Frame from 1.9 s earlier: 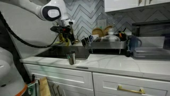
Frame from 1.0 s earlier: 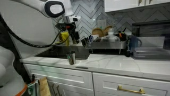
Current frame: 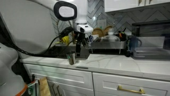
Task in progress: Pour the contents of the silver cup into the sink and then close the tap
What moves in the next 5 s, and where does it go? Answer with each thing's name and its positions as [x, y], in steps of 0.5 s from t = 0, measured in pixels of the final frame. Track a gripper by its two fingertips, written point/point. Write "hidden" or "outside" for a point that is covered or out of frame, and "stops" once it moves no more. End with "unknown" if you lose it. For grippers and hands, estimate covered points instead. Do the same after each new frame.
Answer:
silver cup: [71, 58] [71, 58] [71, 58] [71, 58] [71, 58] [71, 58] [72, 58] [72, 55] [70, 45] [69, 40] [67, 39]
gripper: [79, 56]/[80, 50] [76, 61]/[79, 54] [72, 65]/[78, 58] [71, 65]/[77, 58] [69, 65]/[76, 59] [69, 64]/[76, 58] [70, 63]/[75, 59] [71, 62]/[76, 58] [71, 50]/[74, 47] [70, 44]/[72, 41] [70, 43]/[72, 42]

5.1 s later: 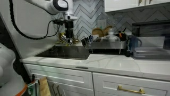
silver cup: [67, 39] [69, 36] [73, 32] [75, 27] [74, 25] [76, 31] [75, 37] [75, 39] [76, 44] [80, 49] [83, 53]
gripper: [70, 43]/[71, 42] [73, 36]/[74, 36] [76, 31]/[78, 32] [78, 25]/[79, 25] [77, 22]/[78, 23] [79, 29]/[81, 30] [79, 39]/[81, 38] [78, 40]/[80, 39] [77, 48]/[81, 47] [80, 55]/[85, 51] [81, 60]/[87, 56]

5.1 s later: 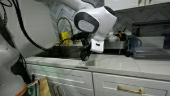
silver cup: [84, 54] [85, 56] [85, 57] stops
gripper: [82, 60]/[87, 57] [82, 61]/[88, 58] [83, 63]/[88, 59] [83, 63]/[88, 60] [82, 64]/[87, 60] [82, 65]/[90, 59] [86, 65]/[93, 59] [86, 45]/[92, 42] [76, 26]/[78, 25] [77, 27]/[76, 25] [77, 26]/[76, 24]

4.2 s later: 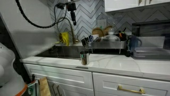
gripper: [75, 26]/[76, 24] [77, 26]/[76, 25] [79, 26]/[77, 25] [80, 31]/[76, 28] [79, 32]/[75, 29] [79, 34]/[75, 31] [78, 37]/[74, 33] [78, 36]/[74, 33] [78, 36]/[74, 32] [80, 35]/[76, 32] [78, 36]/[74, 32]

